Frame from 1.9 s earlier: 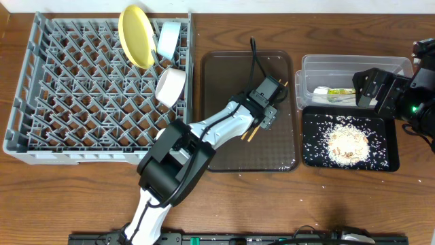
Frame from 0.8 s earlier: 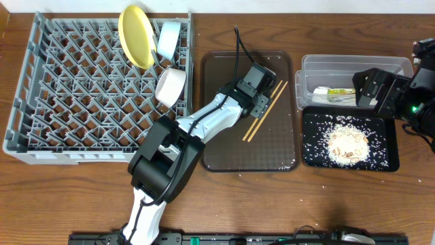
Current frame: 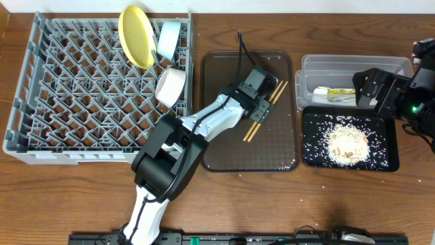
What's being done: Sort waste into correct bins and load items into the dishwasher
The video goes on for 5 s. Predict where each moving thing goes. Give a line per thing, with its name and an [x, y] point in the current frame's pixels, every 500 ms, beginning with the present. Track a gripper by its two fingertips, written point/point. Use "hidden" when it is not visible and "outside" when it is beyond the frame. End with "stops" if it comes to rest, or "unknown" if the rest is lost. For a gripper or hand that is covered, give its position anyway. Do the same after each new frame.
wooden chopstick: [263, 111] [263, 111] [251, 107] [205, 79] [157, 89] [140, 100] [145, 105] [149, 111] stops
robot's left gripper: [250, 96]/[267, 109] [253, 100]/[266, 110] [259, 107]/[260, 108] [219, 72]/[221, 73] [140, 81]/[142, 81] [134, 94]/[151, 98] [163, 74]/[184, 80] [245, 91]/[261, 100] [261, 108]/[276, 117] [261, 112]/[272, 119] [264, 114]/[266, 115]

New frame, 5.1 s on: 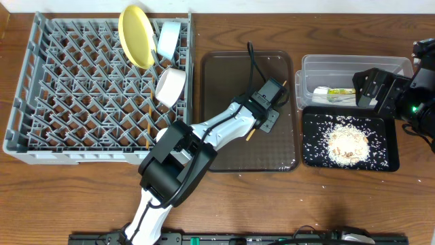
wooden chopstick: [266, 110] [247, 99] [205, 112] [250, 134] [272, 135] [276, 135] [276, 135] [276, 135] [273, 134] [263, 119] [250, 101]
robot's left gripper: [264, 114]/[265, 114] [237, 87]/[238, 87] [151, 83]/[155, 84] [163, 83]/[179, 88] [237, 101]/[251, 109] [264, 119]/[279, 130] [264, 125]/[277, 136] [263, 135]/[274, 145] [268, 142]/[269, 144] [261, 136]/[262, 136] [240, 112]/[242, 112]

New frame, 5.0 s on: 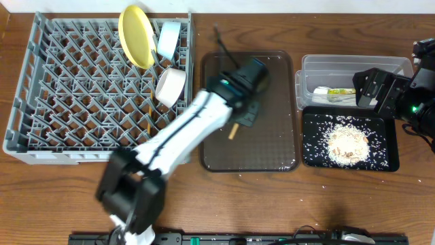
wooden chopstick: [250, 101] [165, 76] [139, 85] [144, 103] stops
robot's left gripper: [240, 112]/[242, 112] [161, 90]/[162, 90] [134, 95]/[141, 96] [127, 100]/[148, 102] [115, 91]/[150, 88] [107, 106]/[146, 102] [88, 96]/[128, 90] [96, 134]/[131, 127] [105, 143]/[138, 136] stops

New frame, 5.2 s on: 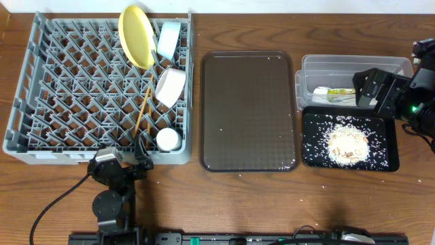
robot's right gripper: [356, 77]/[397, 87] [352, 77]/[396, 81] [316, 109]/[356, 99] [306, 139]/[344, 128] [307, 143]/[344, 135] stops

